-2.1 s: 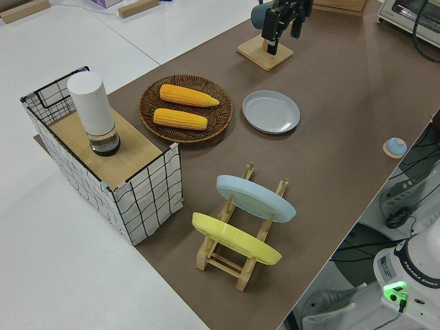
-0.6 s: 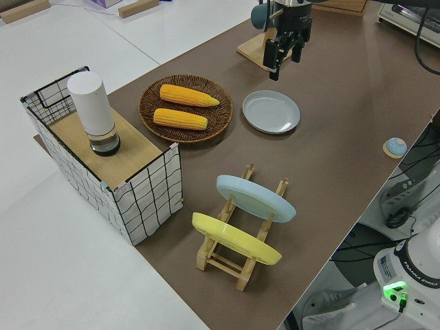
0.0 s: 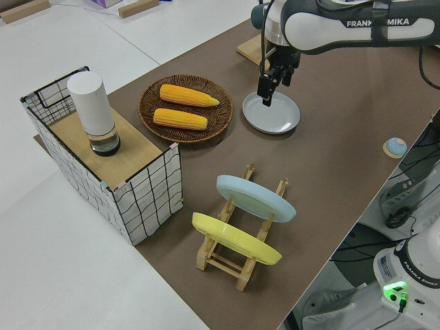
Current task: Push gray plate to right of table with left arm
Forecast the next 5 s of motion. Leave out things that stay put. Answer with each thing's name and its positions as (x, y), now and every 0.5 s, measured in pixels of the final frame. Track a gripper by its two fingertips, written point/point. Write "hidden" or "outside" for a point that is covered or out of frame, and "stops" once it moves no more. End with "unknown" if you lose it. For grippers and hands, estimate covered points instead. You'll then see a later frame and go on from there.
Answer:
gray plate: (271, 111) (271, 111) (271, 111) (271, 111) (272, 111) (273, 110) (276, 109) (289, 102) (302, 96) (317, 88) (333, 79)
black robot gripper: (267, 105)/(286, 85) (266, 119)/(283, 98) (265, 126)/(280, 106) (264, 132)/(278, 112) (263, 132)/(275, 116) (263, 129)/(270, 119) (265, 126)/(269, 121) (281, 120)/(284, 115) (296, 114)/(299, 109) (313, 106)/(316, 102) (332, 97)/(335, 92)

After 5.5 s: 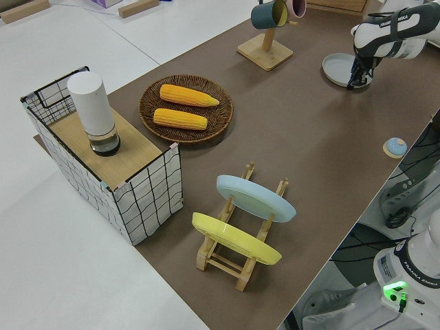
gray plate: (348, 70) (351, 67) (355, 63) (358, 60) stops
black robot gripper: (349, 89)/(352, 84) (354, 87)/(356, 79) (359, 84)/(360, 75) (364, 82)/(364, 70) (365, 75)/(362, 59) (358, 68)/(356, 53) (345, 57)/(346, 43) (319, 34)/(327, 21) (301, 37)/(315, 23) (282, 42)/(302, 28) (269, 45)/(294, 31)

